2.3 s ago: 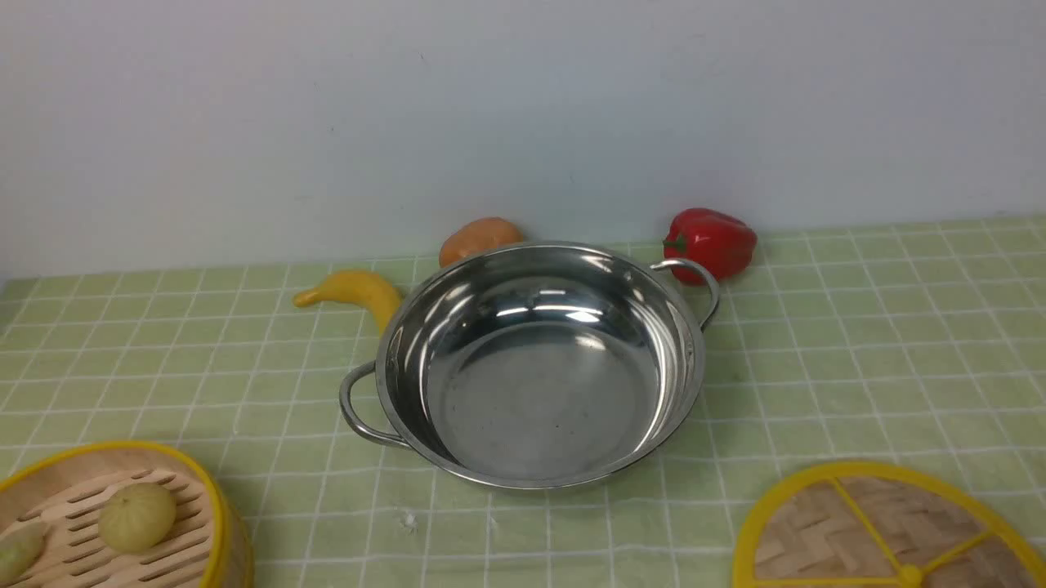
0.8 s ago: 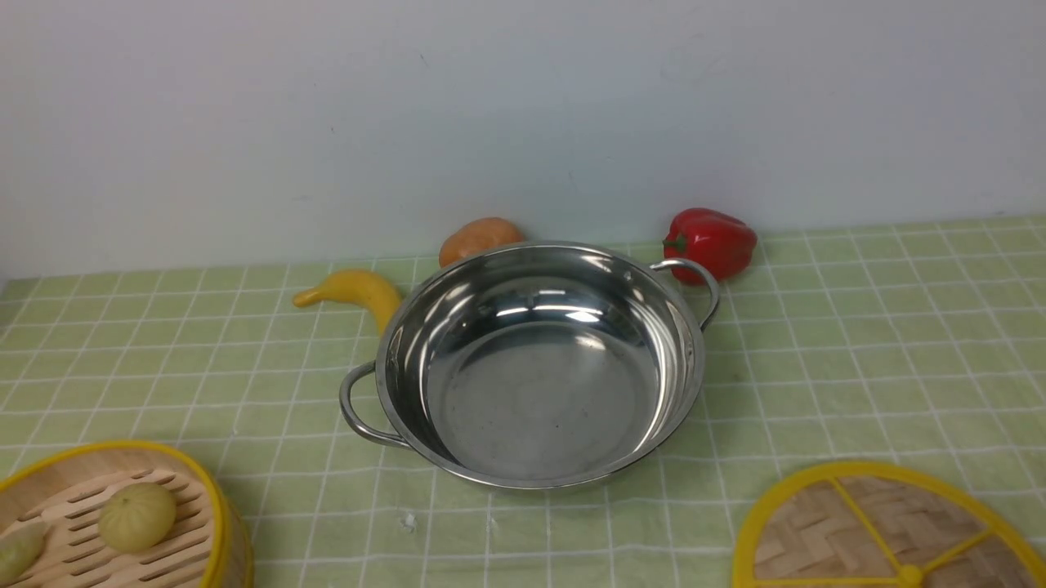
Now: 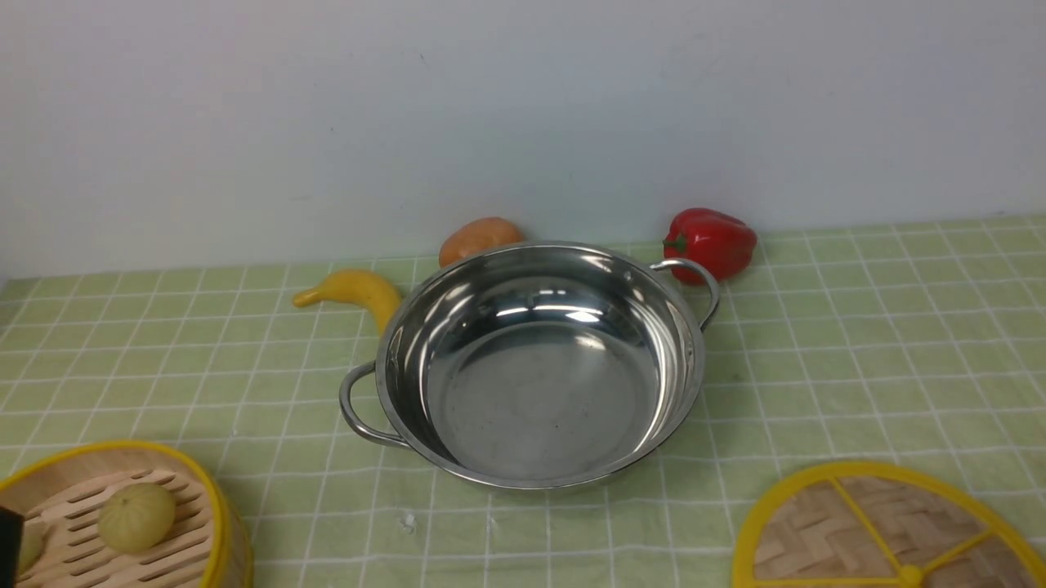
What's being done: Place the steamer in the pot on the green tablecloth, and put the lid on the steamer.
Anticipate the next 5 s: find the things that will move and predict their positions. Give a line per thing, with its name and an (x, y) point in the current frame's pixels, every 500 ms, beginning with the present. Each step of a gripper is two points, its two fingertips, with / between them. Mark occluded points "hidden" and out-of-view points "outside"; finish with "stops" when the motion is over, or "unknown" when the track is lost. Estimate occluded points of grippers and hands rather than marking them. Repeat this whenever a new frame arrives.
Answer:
bamboo steamer basket with buns: (93, 552) (93, 552) (93, 552) (93, 552) (93, 552) (93, 552) (96, 547) (201, 414) (332, 249) (484, 284) (541, 345)
robot's left gripper: outside/(4, 520) (36, 579)/(86, 576) (140, 559)/(179, 566) (191, 556)/(225, 561) (207, 586)/outside outside outside (217, 444)/(223, 446) (374, 282)/(380, 286) (525, 402)/(525, 410) (537, 442)/(537, 449)

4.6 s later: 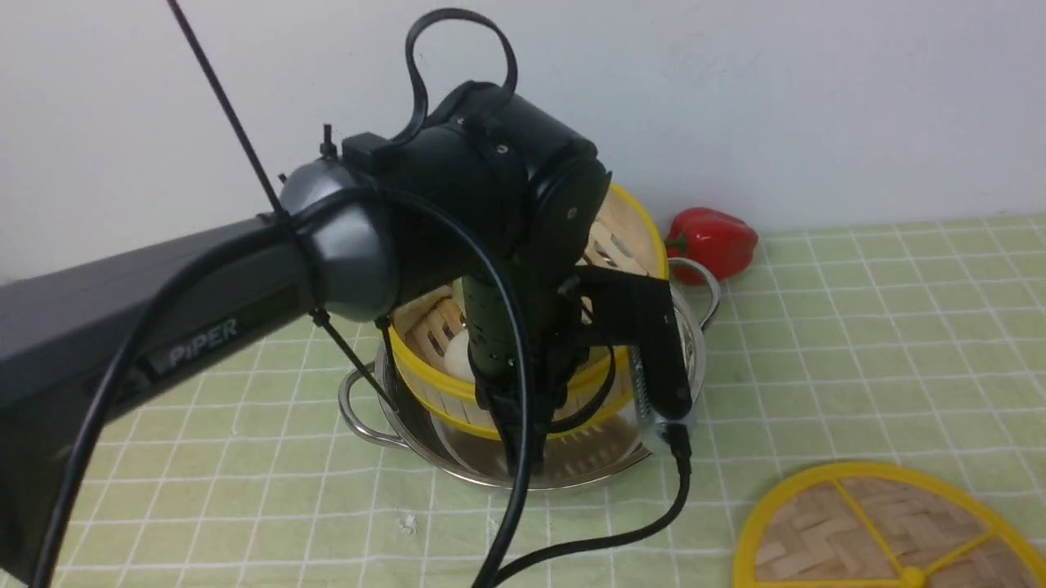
bamboo steamer basket with buns: (526, 307) (541, 349) (538, 362) (533, 371) stops
robot's left gripper: (527, 412)/(527, 419) (537, 451)/(537, 458) (543, 456)/(543, 463) (536, 432)/(543, 480) (546, 171)/(565, 194) outside outside (34, 321)/(42, 320) outside/(50, 586) outside outside

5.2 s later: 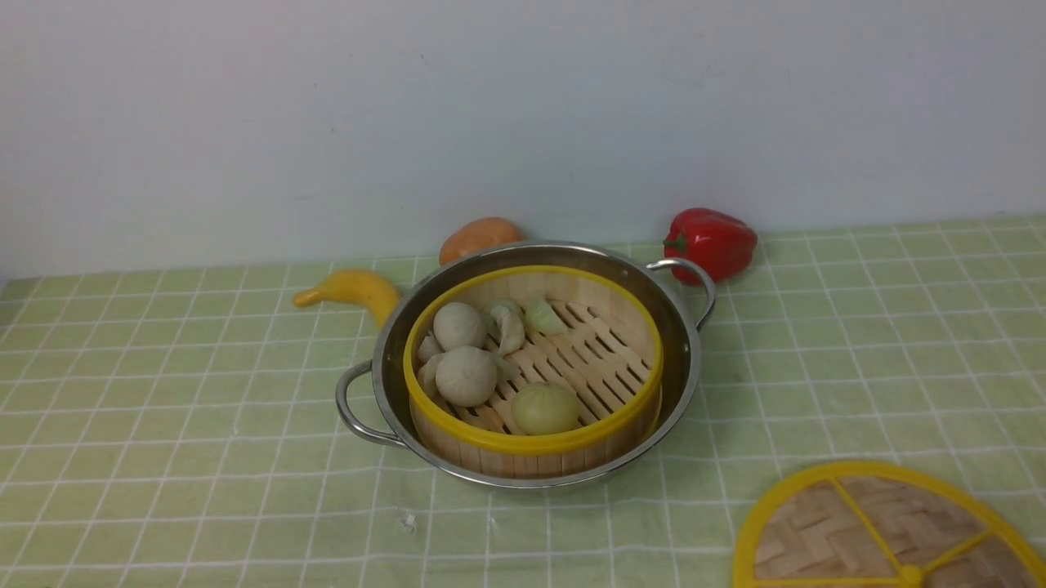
woven lid with yellow rim: (904, 575) (904, 575) (904, 575) (904, 575) (904, 575) (904, 575) (904, 575) (897, 557) (836, 458) (625, 321) (537, 321)
robot's right gripper: outside outside outside outside (961, 530)/(994, 521) (914, 571)/(946, 554) (908, 579)/(939, 562) outside/(920, 584) (867, 405)/(889, 398) (651, 251)/(665, 240) (551, 300)/(562, 284)

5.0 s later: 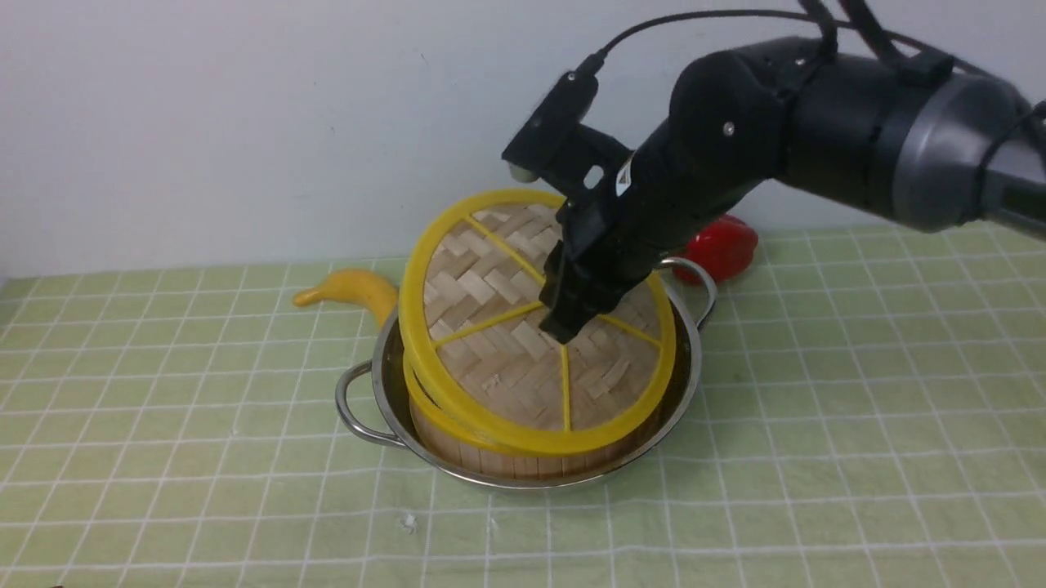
woven lid with yellow rim: (538, 322) (530, 311) (528, 313) (528, 319) (528, 324) (530, 325) (531, 326) (528, 322) (529, 332) (531, 343) (532, 345)
robot's right gripper: (554, 300)/(565, 285) (535, 277)/(547, 262) (531, 277)/(542, 262) (550, 285)/(562, 270) (527, 287)/(538, 273) (527, 270)/(539, 256) (536, 297)/(548, 283) (528, 286)/(540, 272) (529, 300)/(541, 287) (522, 308)/(533, 294) (519, 313)/(530, 300)

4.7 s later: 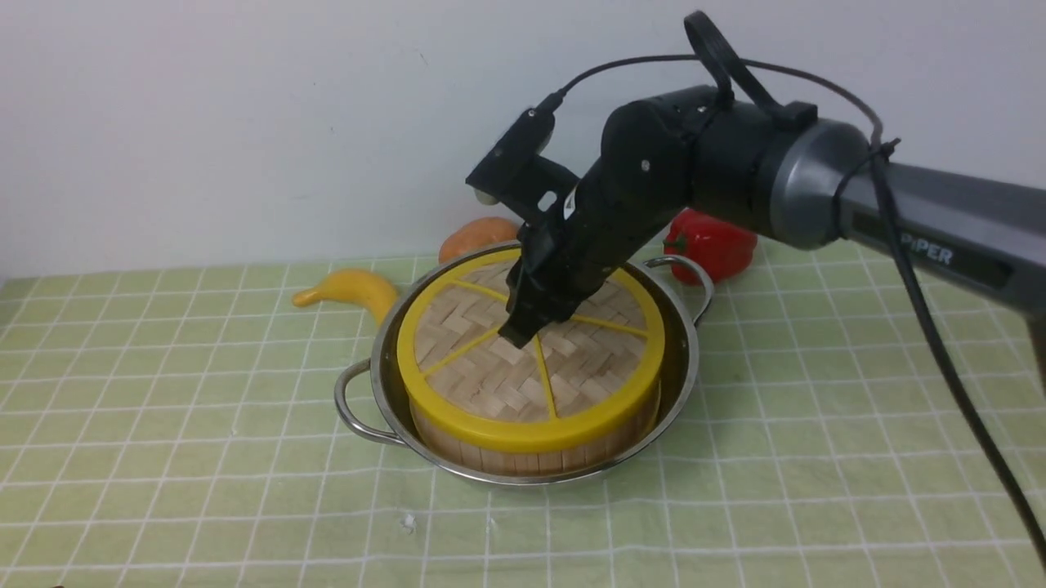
robot's right gripper: (520, 315)/(531, 302) (520, 306)/(531, 293) (514, 288)/(525, 274) (520, 272)/(532, 258) (523, 306)/(534, 292) (519, 307)/(530, 294) (518, 313)/(530, 299) (552, 161)/(574, 143) (589, 43)/(590, 43) (776, 229)/(780, 227) outside

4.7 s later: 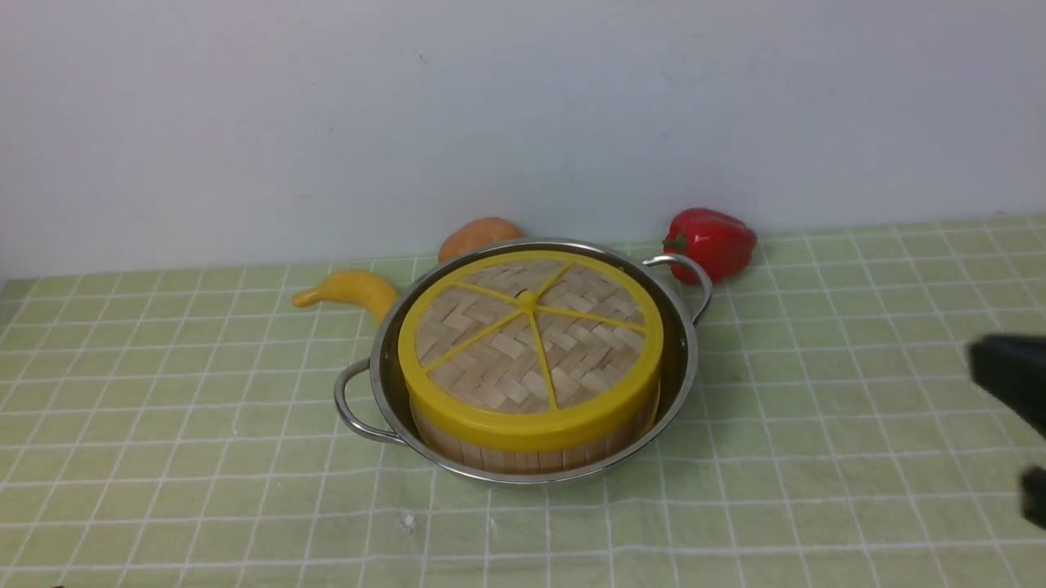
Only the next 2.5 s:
robot's right gripper: (984, 350)/(991, 347) outside outside outside outside outside

